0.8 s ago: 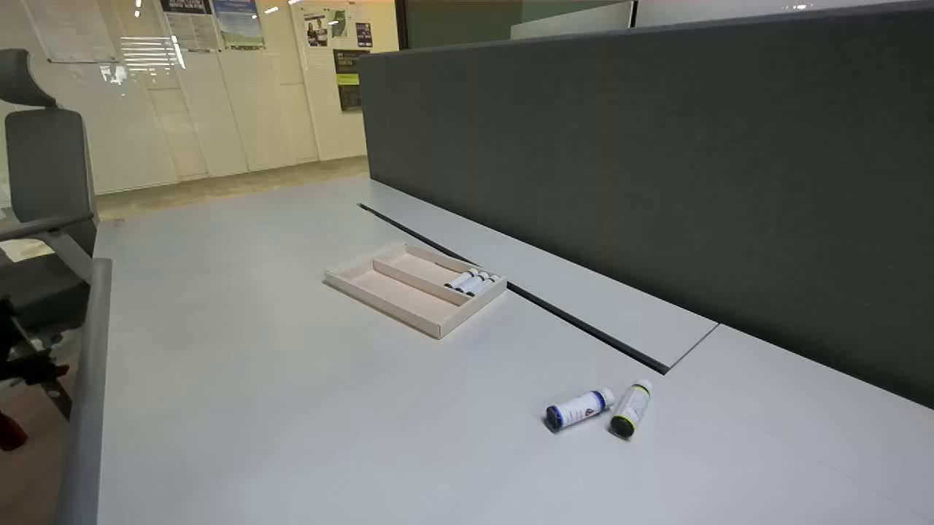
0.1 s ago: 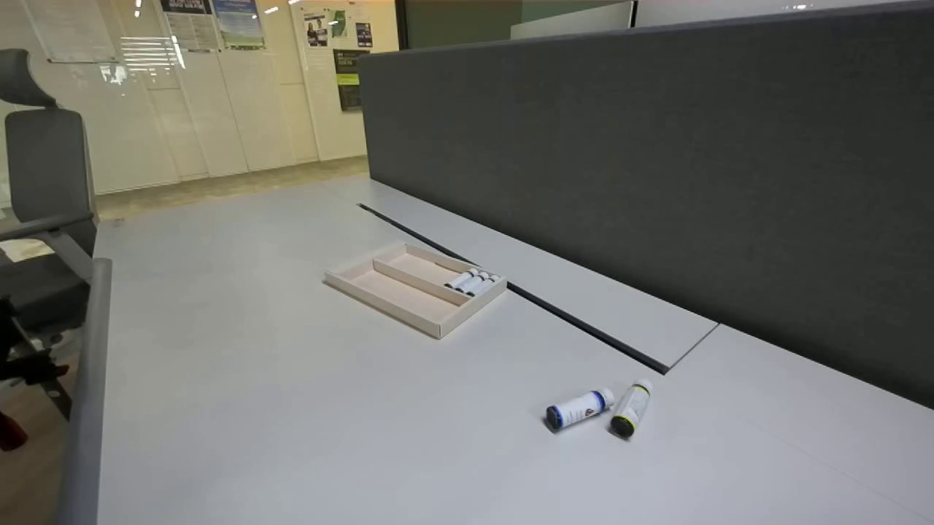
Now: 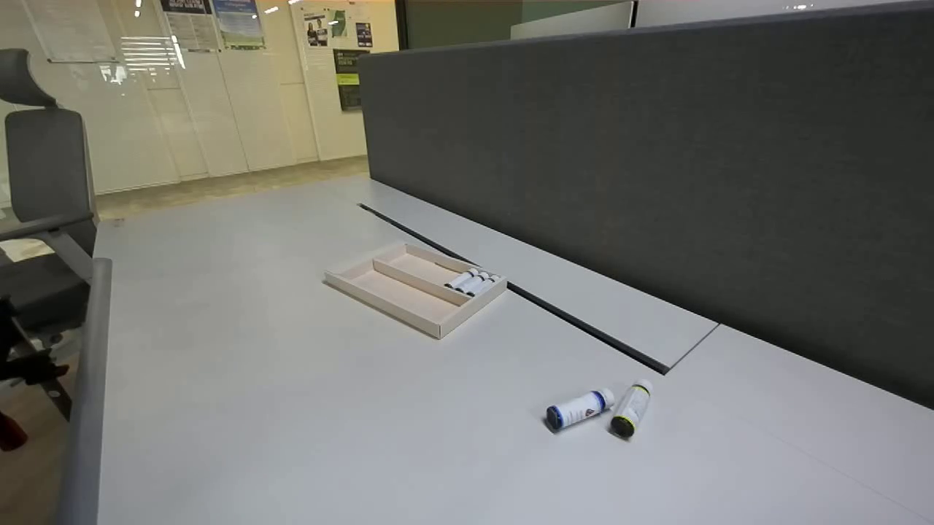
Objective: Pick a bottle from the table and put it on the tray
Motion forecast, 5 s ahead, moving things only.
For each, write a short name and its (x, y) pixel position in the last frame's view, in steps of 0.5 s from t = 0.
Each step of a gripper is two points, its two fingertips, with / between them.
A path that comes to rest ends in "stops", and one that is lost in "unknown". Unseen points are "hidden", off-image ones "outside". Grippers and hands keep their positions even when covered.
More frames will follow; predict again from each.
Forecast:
gripper: outside outside/(31, 112) outside/(436, 27) outside/(474, 25) (575, 74)/(509, 77) (589, 276)/(541, 237) (584, 338)/(542, 293) (588, 408)/(548, 350) (585, 422)/(546, 362) (578, 441)/(542, 381) (582, 430)/(562, 400)

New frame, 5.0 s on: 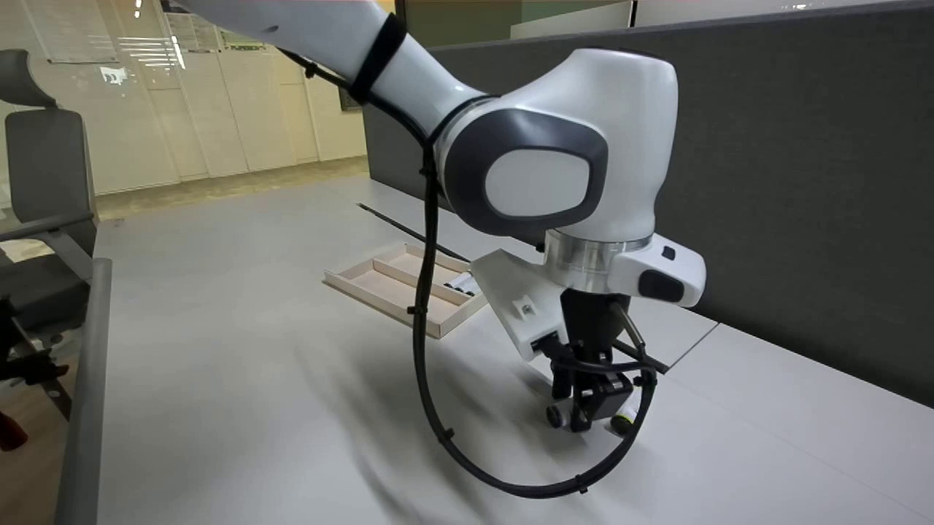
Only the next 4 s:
white bottle with blue trim: (579, 407) (530, 376) (493, 277) (433, 276) (408, 283) (401, 293) (422, 294) (436, 298) (440, 305)
gripper: (582, 430)/(562, 400) (531, 390)/(522, 375) (495, 288)/(486, 277) (441, 279)/(432, 268) (402, 291)/(395, 280) (401, 303)/(394, 292) (424, 307)/(417, 296) (442, 305)/(434, 295) (452, 310)/(437, 290)

